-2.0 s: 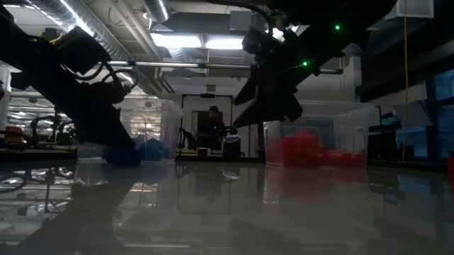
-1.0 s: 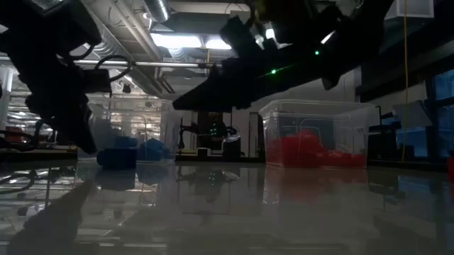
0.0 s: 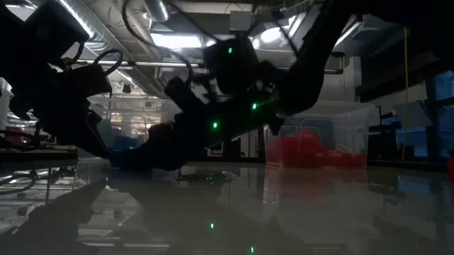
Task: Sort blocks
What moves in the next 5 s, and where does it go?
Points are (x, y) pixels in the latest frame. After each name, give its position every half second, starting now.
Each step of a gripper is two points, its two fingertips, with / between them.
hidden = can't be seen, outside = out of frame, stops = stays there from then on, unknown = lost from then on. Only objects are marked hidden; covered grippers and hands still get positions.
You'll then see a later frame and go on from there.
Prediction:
blue block: (131, 159) (130, 159) (131, 147) (151, 92) (174, 77) (217, 125) (261, 158) stops
robot's left gripper: (108, 156)/(105, 156) (109, 155)/(106, 155) (91, 167)/(88, 167) (85, 167)/(82, 167) (89, 165)/(86, 165) (89, 164)/(87, 164) (89, 164)/(86, 164) (96, 159)/(93, 158) stops
robot's right gripper: (125, 161)/(149, 149) (103, 168)/(119, 163) (118, 156)/(124, 150) (142, 66)/(147, 60) (158, 70)/(164, 65) (153, 69)/(166, 63) (166, 61)/(169, 52) (214, 105)/(208, 91) (250, 141)/(239, 129) (261, 148)/(250, 135) (268, 159)/(257, 145)

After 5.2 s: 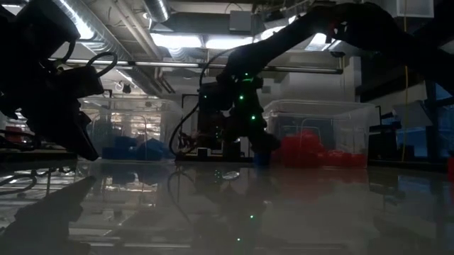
blue block: (262, 159) (261, 158) (251, 148) (217, 108) (171, 74) (148, 89) (159, 96) (156, 122) (145, 154) stops
robot's left gripper: (96, 159)/(93, 158) (96, 159)/(93, 159) (96, 159)/(93, 159) (96, 159)/(93, 159) (96, 159)/(93, 159) (95, 160)/(92, 159) (94, 160)/(91, 159) (94, 160)/(91, 159) (84, 158)/(79, 155) (43, 168)/(36, 165) outside
robot's right gripper: (266, 160)/(256, 146) (261, 158)/(256, 152) (256, 153)/(256, 153) (214, 106)/(214, 106) (171, 72)/(172, 72) (148, 87)/(152, 82) (161, 94)/(165, 84) (168, 100)/(171, 90) (168, 72)/(162, 67) (83, 89)/(73, 78) (14, 75)/(17, 58)

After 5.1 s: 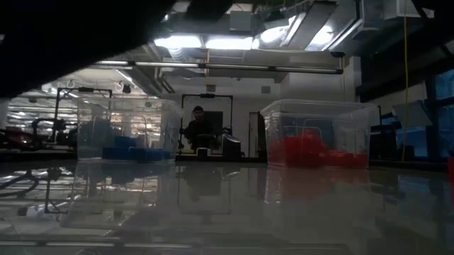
robot's left gripper: outside outside outside outside outside outside outside outside outside outside (33, 101)/(32, 101)
robot's right gripper: (1, 85)/(12, 64) outside outside (34, 106)/(62, 87) outside/(12, 60) outside outside outside outside (93, 32)/(108, 23) (147, 72)/(155, 63)

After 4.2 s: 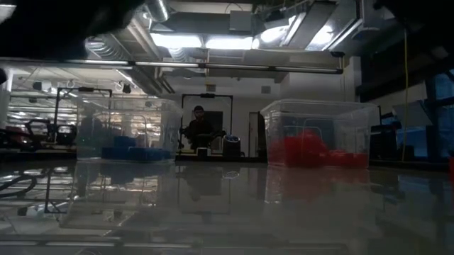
blue block: hidden hidden (166, 72) (164, 71) (133, 140) (125, 142) stops
robot's left gripper: outside outside (54, 102)/(54, 102) (82, 107)/(82, 107) (86, 102)/(85, 102) (81, 102)/(81, 101) (82, 101)/(81, 101) (87, 96)/(87, 96) (91, 90)/(90, 90) (94, 85)/(93, 85) (94, 85)/(94, 84)
robot's right gripper: outside/(36, 56) (123, 50)/(133, 40) (158, 77)/(166, 69) (160, 76)/(169, 67) (154, 85)/(164, 72) (202, 52)/(201, 46) (274, 42)/(265, 49) (385, 81)/(362, 90) outside/(414, 127) outside/(431, 137) outside

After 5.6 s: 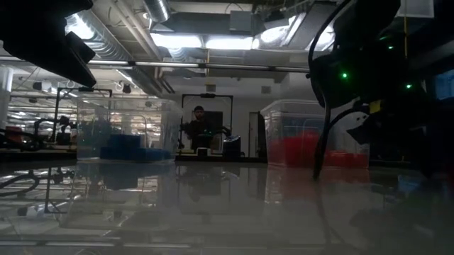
red block: hidden hidden hidden hidden hidden hidden (368, 127) (320, 83) (308, 111) (309, 136) (309, 140)
robot's right gripper: outside/(436, 178) (433, 166)/(432, 165) outside outside outside outside (366, 134)/(356, 135) (303, 74)/(300, 73) (298, 95)/(297, 92) (317, 85)/(311, 83) (363, 69)/(350, 73)

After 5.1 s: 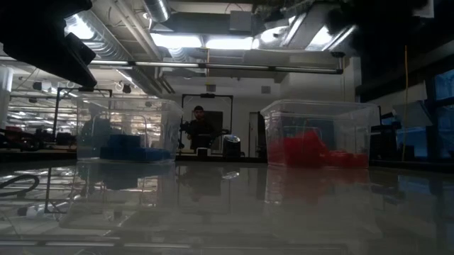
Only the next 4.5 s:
robot's right gripper: (386, 72)/(371, 77) (453, 114)/(430, 113) outside outside outside (438, 171)/(405, 167) (363, 138)/(343, 135) (376, 120)/(346, 116) (392, 122)/(353, 114) (419, 147)/(376, 140)

